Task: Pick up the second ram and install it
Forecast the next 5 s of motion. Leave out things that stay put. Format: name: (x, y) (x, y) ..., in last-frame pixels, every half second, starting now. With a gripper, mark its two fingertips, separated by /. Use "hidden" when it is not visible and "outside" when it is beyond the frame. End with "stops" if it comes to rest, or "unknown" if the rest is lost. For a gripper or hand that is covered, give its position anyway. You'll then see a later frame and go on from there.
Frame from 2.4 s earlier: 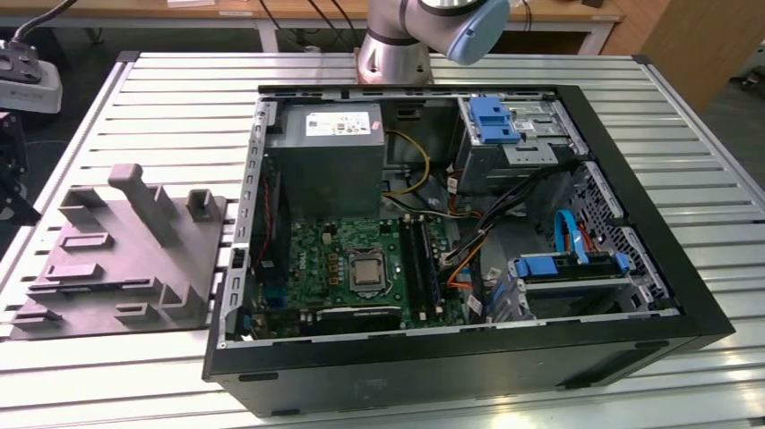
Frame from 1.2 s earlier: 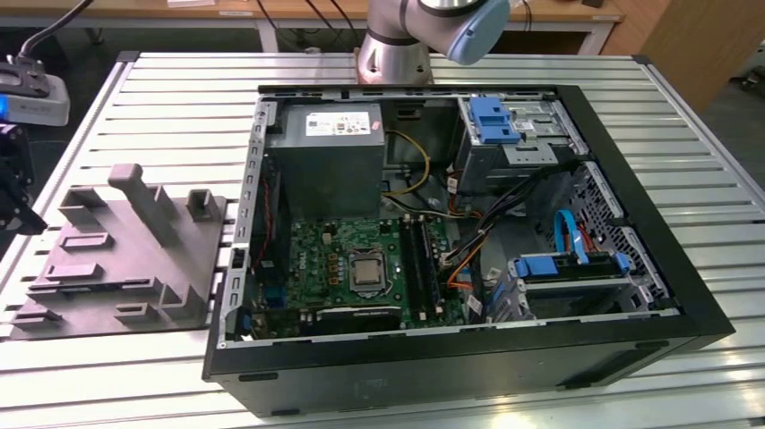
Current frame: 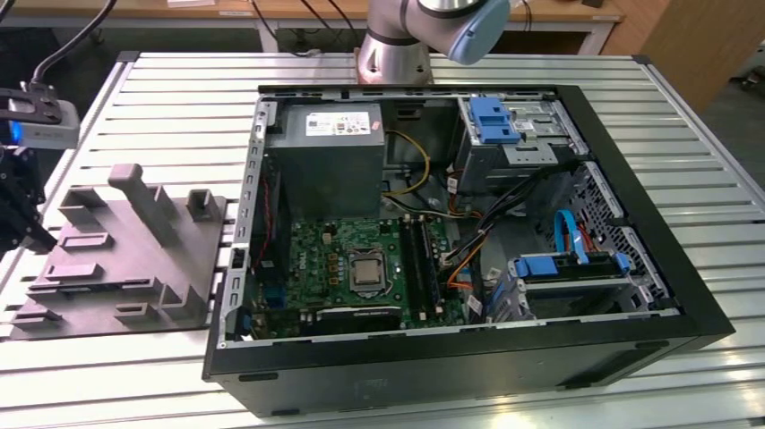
gripper: (51, 257)/(51, 257) (55, 261)/(55, 261) (58, 263)/(58, 263) (60, 265)/(60, 265) (62, 266)/(62, 266) (67, 270)/(67, 270) (70, 273)/(70, 273) (73, 274)/(73, 274) (75, 275)/(74, 275) (76, 278)/(76, 278) (77, 281)/(77, 281)

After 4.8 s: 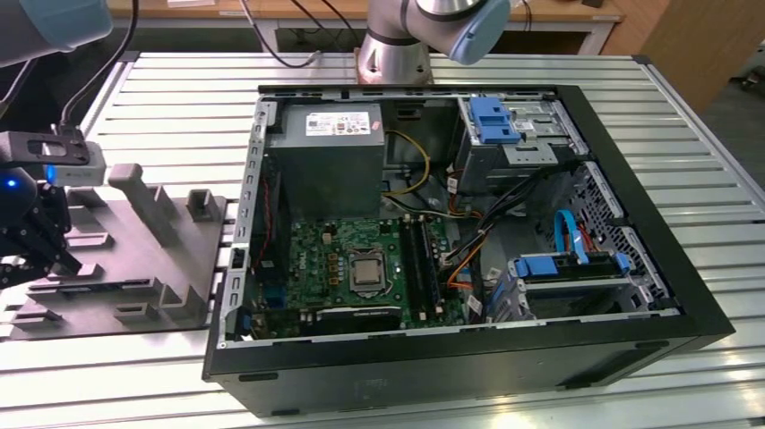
gripper: (77, 280)/(76, 280) (77, 281)/(77, 281) (78, 282)/(78, 282) (81, 285)/(81, 285) (83, 286)/(83, 286) (84, 287)/(84, 287) (85, 288)/(85, 288) (85, 288)/(85, 288) (86, 288)/(85, 289) (89, 281)/(83, 296) (89, 282)/(83, 297)

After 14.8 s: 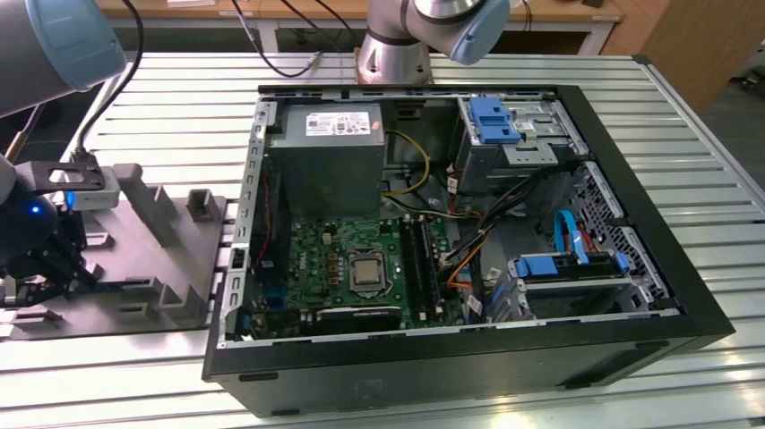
dark RAM stick: (92, 287) (92, 287) (91, 287) (90, 286) (90, 286) (90, 286) (84, 284) (78, 278) (73, 272) (65, 265) (57, 259)
gripper: (93, 294)/(93, 295) (93, 294)/(93, 295) (93, 294)/(93, 295) (92, 293)/(91, 294) (92, 293)/(91, 294) (91, 293)/(91, 294) (88, 290)/(87, 291) (82, 285)/(81, 286) (75, 279)/(74, 280) (67, 273)/(66, 274) (57, 266)/(57, 267)

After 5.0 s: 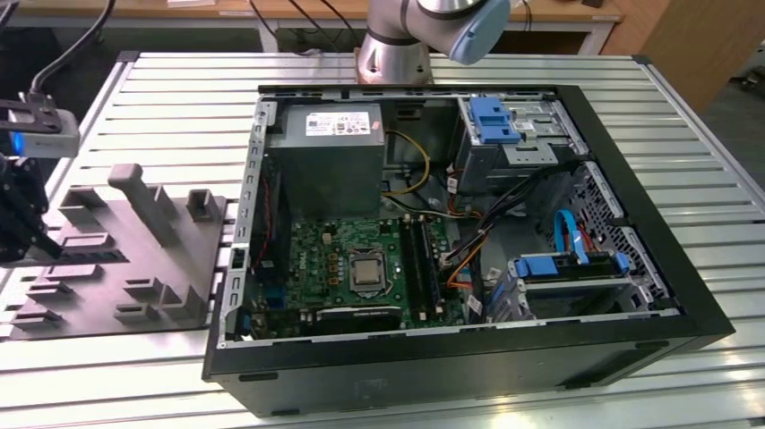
dark RAM stick: (57, 259) (48, 250) (40, 240) (32, 230) (24, 220) (17, 210) (11, 197) (7, 187) (5, 180) stops
gripper: (57, 266)/(57, 267) (46, 258)/(46, 259) (35, 249)/(34, 250) (23, 239)/(22, 241) (10, 230)/(9, 231) outside outside outside outside stops

